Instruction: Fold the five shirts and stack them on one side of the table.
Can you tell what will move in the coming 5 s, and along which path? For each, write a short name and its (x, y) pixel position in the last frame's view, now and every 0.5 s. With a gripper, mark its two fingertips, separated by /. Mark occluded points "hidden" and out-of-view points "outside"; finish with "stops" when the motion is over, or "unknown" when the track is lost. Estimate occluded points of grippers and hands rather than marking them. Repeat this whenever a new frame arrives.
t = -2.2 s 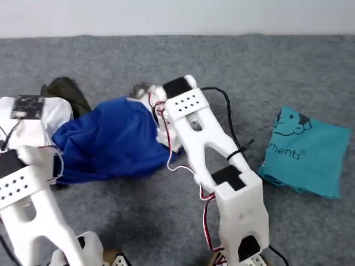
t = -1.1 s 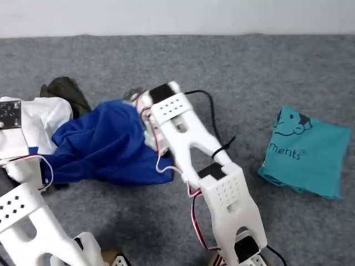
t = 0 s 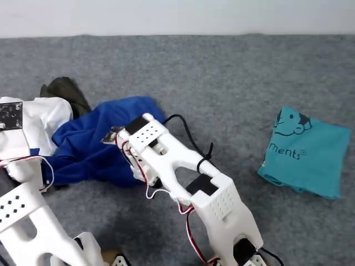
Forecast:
blue T-shirt: (108, 145) (108, 144) (105, 132) (155, 124) (194, 96) (195, 119) (196, 143) (196, 153) (194, 154) (192, 155) (191, 155)
left gripper: (37, 170)/(41, 170) (37, 171)/(41, 171) (34, 146)/(39, 146) (71, 102)/(76, 103) (53, 65)/(59, 66) (78, 110)/(83, 112) (103, 155)/(107, 157) (112, 174)/(117, 177) (111, 174)/(119, 179) (114, 177)/(125, 185) (137, 195)/(148, 209)
right gripper: (151, 187)/(157, 183) (161, 168)/(164, 166) (169, 114)/(172, 111) (215, 58)/(220, 55) (292, 37)/(300, 34) (269, 67)/(275, 65) (245, 98)/(250, 96) (241, 109)/(245, 107) (251, 107)/(255, 105) (258, 106)/(262, 104) (256, 107)/(260, 106)

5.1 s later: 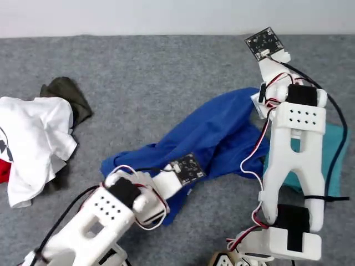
blue T-shirt: (191, 155) (191, 155) (191, 155) (194, 148) (195, 136) (193, 108) (187, 117) (184, 134) (187, 140) (184, 130) (183, 136)
left gripper: (142, 198)/(153, 213) (161, 210)/(169, 223) (165, 216)/(169, 224) (163, 185)/(166, 189) (120, 135)/(125, 138) (71, 69)/(77, 70) (28, 58)/(36, 63) (41, 68)/(48, 74) (102, 80)/(106, 81) (107, 71)/(111, 73) (103, 90)/(107, 92)
right gripper: (255, 108)/(259, 106) (251, 108)/(255, 106) (251, 108)/(255, 106) (251, 105)/(255, 104) (271, 85)/(275, 83) (313, 48)/(320, 45) (335, 66)/(343, 64) (319, 82)/(326, 80) (271, 74)/(275, 72) (251, 64)/(255, 62) (246, 81)/(249, 78)

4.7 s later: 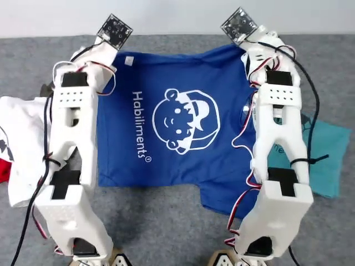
blue T-shirt: (183, 125) (183, 144) (183, 153) (184, 155) (185, 157) stops
left gripper: (107, 64)/(111, 65) (101, 108)/(104, 110) (98, 129)/(101, 131) (100, 142)/(104, 144) (103, 154)/(107, 156) (105, 164)/(109, 166) (104, 166)/(109, 168) (93, 158)/(102, 162) (98, 172)/(107, 176) (100, 175)/(108, 178) (115, 168)/(122, 172)
right gripper: (245, 59)/(249, 57) (246, 95)/(250, 93) (248, 134)/(252, 132) (249, 150)/(253, 148) (250, 166)/(254, 165) (251, 178)/(255, 176) (248, 170)/(256, 167) (241, 165)/(252, 161) (240, 166)/(251, 162) (248, 166)/(259, 162) (270, 168)/(281, 166)

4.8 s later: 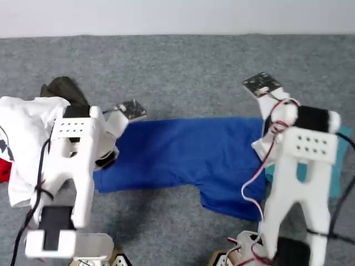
left gripper: (97, 166)/(105, 169) (142, 171)/(148, 177) (194, 191)/(198, 200) (225, 199)/(227, 210) (232, 198)/(234, 206) (230, 185)/(232, 189) (220, 160)/(222, 163) (217, 150)/(220, 155) (225, 156)/(229, 164) (215, 153)/(220, 161) (205, 150)/(211, 158)
right gripper: (258, 164)/(270, 161) (286, 173)/(297, 173) (298, 188)/(308, 191) (297, 194)/(307, 198) (296, 195)/(306, 198) stops

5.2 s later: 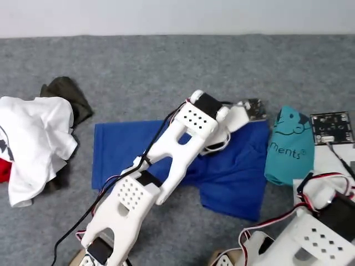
blue T-shirt: (185, 158) (185, 158) (185, 158) (185, 158) (185, 158) (185, 158) (181, 155) (177, 152) stops
left gripper: (201, 149)/(207, 156) (189, 158)/(196, 166) (212, 175)/(217, 184) (227, 195)/(230, 205) (229, 211)/(231, 219) (237, 203)/(239, 207) (232, 174)/(234, 178) (212, 159)/(214, 162) (202, 158)/(206, 162) (198, 158)/(204, 164) (194, 159)/(200, 166)

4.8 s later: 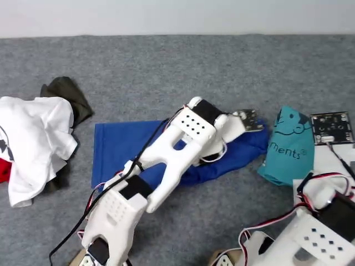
blue T-shirt: (176, 152) (176, 152) (176, 152) (176, 152) (176, 152) (176, 152) (176, 152) (173, 148) (183, 146) (202, 146) (208, 148)
left gripper: (196, 157)/(203, 165) (189, 160)/(196, 168) (159, 143)/(168, 149) (98, 142)/(115, 143) (83, 150)/(103, 151) (94, 154)/(107, 155) (102, 156)/(108, 157) (101, 139)/(104, 140) (136, 130)/(140, 131) (198, 131)/(201, 134) (227, 140)/(233, 144)

